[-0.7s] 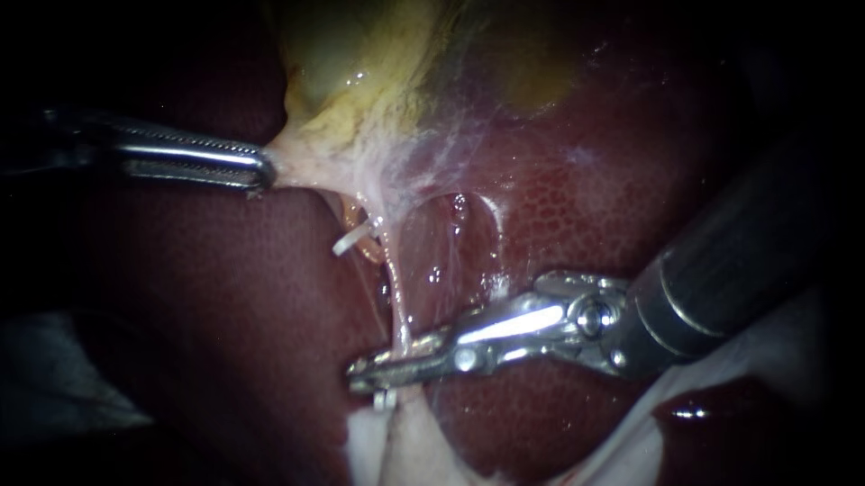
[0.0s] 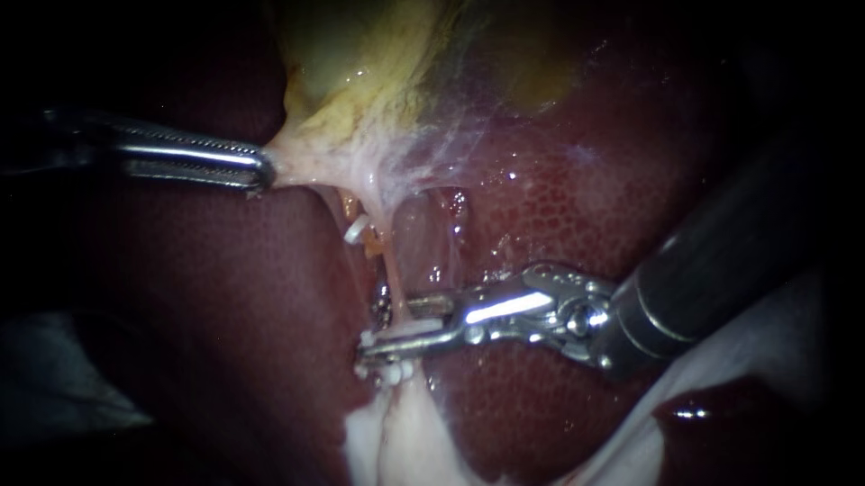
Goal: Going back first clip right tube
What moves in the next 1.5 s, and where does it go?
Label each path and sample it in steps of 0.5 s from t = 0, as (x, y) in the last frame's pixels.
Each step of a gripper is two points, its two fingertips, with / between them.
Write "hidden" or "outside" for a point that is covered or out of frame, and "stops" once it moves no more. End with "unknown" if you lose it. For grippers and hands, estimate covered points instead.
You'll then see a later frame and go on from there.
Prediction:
thin pink tissue tube: (393, 278) (392, 278) (395, 281) (410, 285)
left gripper: (272, 162)/(268, 181) (266, 162)/(262, 181) (275, 164)/(271, 183) (307, 170)/(302, 189)
right gripper: (377, 311)/(359, 356) (461, 273)/(458, 348) (518, 231)/(515, 316) (544, 219)/(540, 307)

